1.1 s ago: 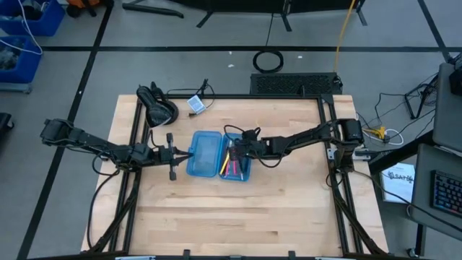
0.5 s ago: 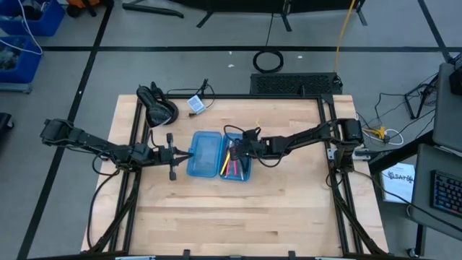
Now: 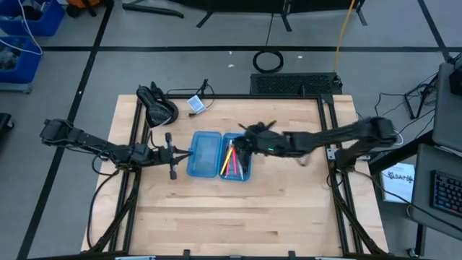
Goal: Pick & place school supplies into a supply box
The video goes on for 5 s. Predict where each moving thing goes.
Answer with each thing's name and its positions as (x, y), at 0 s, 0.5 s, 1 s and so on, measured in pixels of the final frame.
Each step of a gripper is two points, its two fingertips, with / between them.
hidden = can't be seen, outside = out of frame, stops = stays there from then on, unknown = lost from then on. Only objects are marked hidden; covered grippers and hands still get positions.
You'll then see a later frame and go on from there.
robot's left gripper: (193, 153)/(193, 154) (188, 155)/(188, 156) (192, 137)/(192, 137) (179, 143)/(179, 143) (178, 160)/(178, 160) (179, 163)/(179, 163) (180, 164)/(180, 164) (185, 160)/(185, 160) stops
robot's right gripper: (231, 141)/(233, 139) (256, 157)/(256, 157) (272, 151)/(272, 151) (288, 151)/(288, 151) (290, 155)/(290, 155) (293, 154)/(293, 154) (290, 150)/(290, 150) (288, 144)/(288, 144) stops

